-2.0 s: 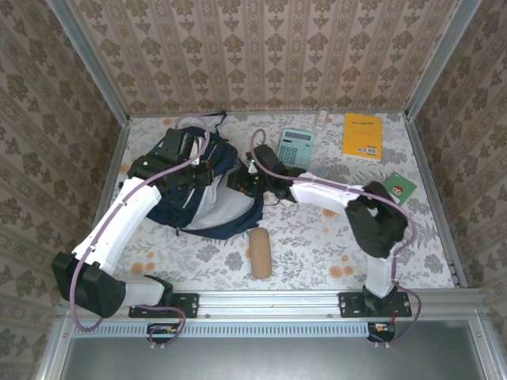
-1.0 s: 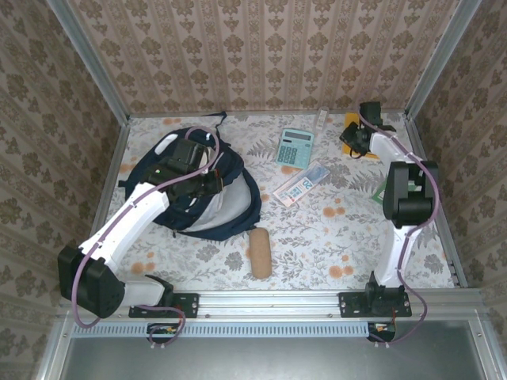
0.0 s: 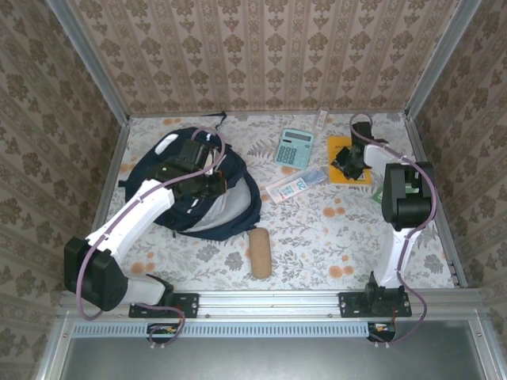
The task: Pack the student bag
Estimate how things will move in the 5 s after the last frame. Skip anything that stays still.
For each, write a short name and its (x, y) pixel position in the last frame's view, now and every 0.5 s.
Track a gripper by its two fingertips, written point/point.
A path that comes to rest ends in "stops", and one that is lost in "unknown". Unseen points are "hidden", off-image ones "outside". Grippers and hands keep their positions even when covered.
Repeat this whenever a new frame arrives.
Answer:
yellow book: (349, 161) (326, 190) (304, 215) (305, 215) (305, 215) (305, 215) (306, 213) (306, 210) (307, 205) (308, 199) (309, 195)
clear plastic ruler set pack: (296, 184) (275, 188) (261, 191) stops
robot's left gripper: (214, 144)/(214, 144) (217, 146)/(217, 146) (220, 136)/(231, 139) (275, 139)/(286, 145) (292, 164)/(300, 171) (295, 171)/(301, 176) (294, 171)/(299, 175) (294, 170)/(298, 174) (298, 174)/(302, 177) (300, 177)/(304, 181) (280, 142)/(291, 150)
robot's right gripper: (335, 167)/(340, 172) (305, 198)/(312, 203) (282, 214)/(292, 219) (314, 212)/(325, 219) (315, 220)/(325, 227) (314, 220)/(325, 227) (315, 217)/(322, 224) (305, 207)/(311, 214) (303, 202)/(310, 210) (307, 205)/(309, 208) (309, 199)/(310, 201)

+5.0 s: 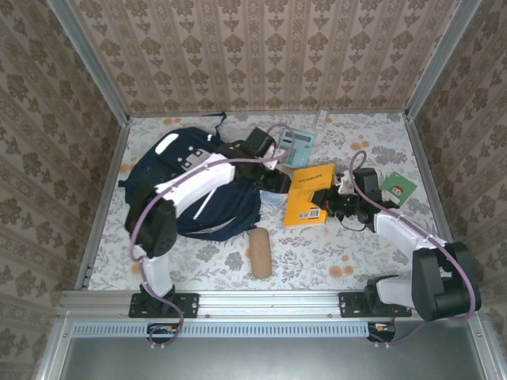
navy backpack: (193, 184) (193, 184) (196, 183) (200, 181) stops
yellow book: (309, 195) (307, 192) (283, 188) (260, 184) (237, 179) (216, 172) (210, 174) (208, 175) (201, 174) stops
robot's left gripper: (281, 143)/(291, 151) (237, 159)/(247, 167) (239, 172)/(239, 172) (225, 139)/(225, 139) (215, 121)/(215, 121) (214, 121)/(214, 121) (213, 125)/(213, 125) (212, 125)/(212, 125) (216, 126)/(216, 126) (218, 129)/(218, 129) (216, 131)/(216, 131)
robot's right gripper: (309, 200)/(310, 202) (305, 197)/(307, 199) (299, 197)/(301, 199) (276, 193)/(277, 195) (233, 181)/(234, 183) (210, 171)/(211, 173) (214, 176)/(227, 184) (212, 186)/(225, 192) (202, 182)/(214, 188) (209, 180)/(221, 189) (253, 183)/(268, 192)

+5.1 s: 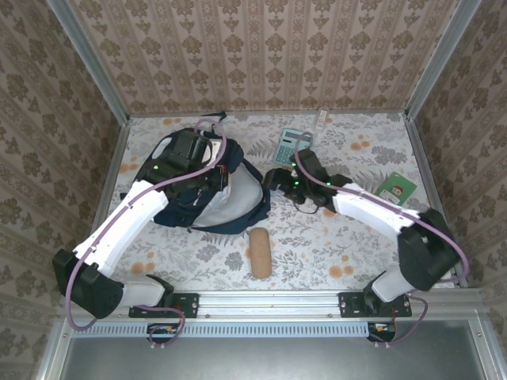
small green notebook: (394, 192) (394, 192) (394, 192) (387, 189) (381, 186) (362, 179) (309, 179) (265, 180) (249, 183) (233, 186) (225, 188)
robot's left gripper: (217, 132)/(217, 132) (218, 131)/(218, 131) (220, 132)/(220, 132) (220, 134)/(220, 134) (220, 133)/(220, 133) (217, 131)/(217, 131) (207, 123)/(207, 123) (201, 120)/(201, 120) stops
robot's right gripper: (266, 181)/(283, 190) (353, 174)/(376, 192) (376, 182)/(398, 200) (376, 194)/(398, 210) (376, 194)/(394, 206) (350, 185)/(369, 194) (306, 194)/(326, 195) (256, 199)/(275, 194) (223, 201)/(239, 194) (213, 193)/(237, 187) (229, 187)/(243, 189)

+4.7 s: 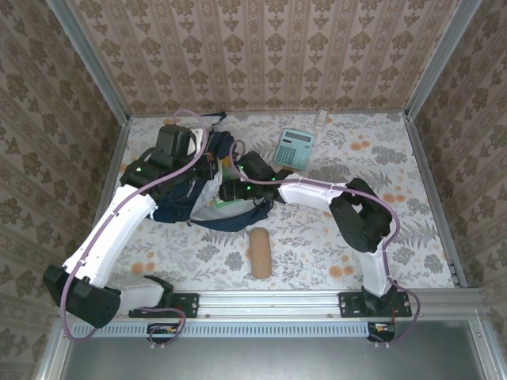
small green notebook: (227, 188) (224, 188) (216, 185) (211, 183) hidden hidden hidden hidden hidden hidden hidden
robot's left gripper: (200, 117)/(200, 117) (200, 117)/(200, 117) (202, 119)/(202, 119) (205, 120)/(205, 120) (205, 120)/(205, 120) (210, 122)/(210, 122) (204, 123)/(204, 123) (200, 122)/(200, 122) stops
robot's right gripper: (222, 192)/(241, 190) (226, 188)/(238, 190) (214, 197)/(222, 199) (202, 184)/(210, 188) (213, 189)/(222, 192) (206, 183)/(211, 186) (218, 184)/(230, 189) (266, 172)/(278, 178) (303, 162)/(311, 168) (308, 166)/(312, 169) (306, 160)/(309, 164)

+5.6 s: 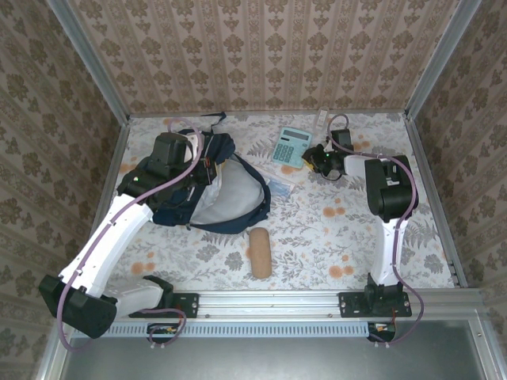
teal calculator: (292, 147) (291, 146) (291, 145) (290, 145) (290, 145) (290, 145) (288, 141) (288, 139) (288, 137) (282, 141) (253, 166)
robot's right gripper: (302, 157)/(305, 161) (301, 157)/(301, 158) (301, 149)/(302, 150) (301, 143)/(312, 152) (301, 142)/(311, 150) (303, 134)/(312, 141) (305, 132)/(309, 136) (306, 131)/(308, 133) (307, 133)/(308, 134) (306, 135)/(307, 136) (273, 156)/(275, 156)

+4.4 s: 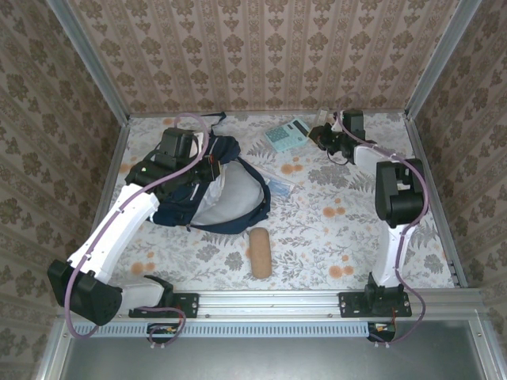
teal calculator: (288, 135) (258, 161) (238, 187) (231, 198) stops
clear plastic ruler set pack: (265, 180) (265, 180) (265, 180) (265, 180) (265, 180) (265, 180) (265, 180) (265, 180) (286, 190) (288, 206) (291, 206)
robot's left gripper: (202, 122)/(202, 122) (202, 122)/(202, 122) (200, 121)/(200, 121) (200, 121)/(200, 121) (200, 121)/(200, 121) (199, 121)/(199, 121) (191, 118)/(191, 118) stops
robot's right gripper: (308, 134)/(309, 135) (281, 151)/(283, 152) (257, 176)/(258, 176) (245, 184)/(247, 184) (241, 184)/(250, 185) (261, 175)/(277, 178) (288, 168)/(294, 169) (279, 182)/(280, 183) (300, 201)/(301, 201) (289, 220)/(301, 223) (289, 201)/(303, 203)

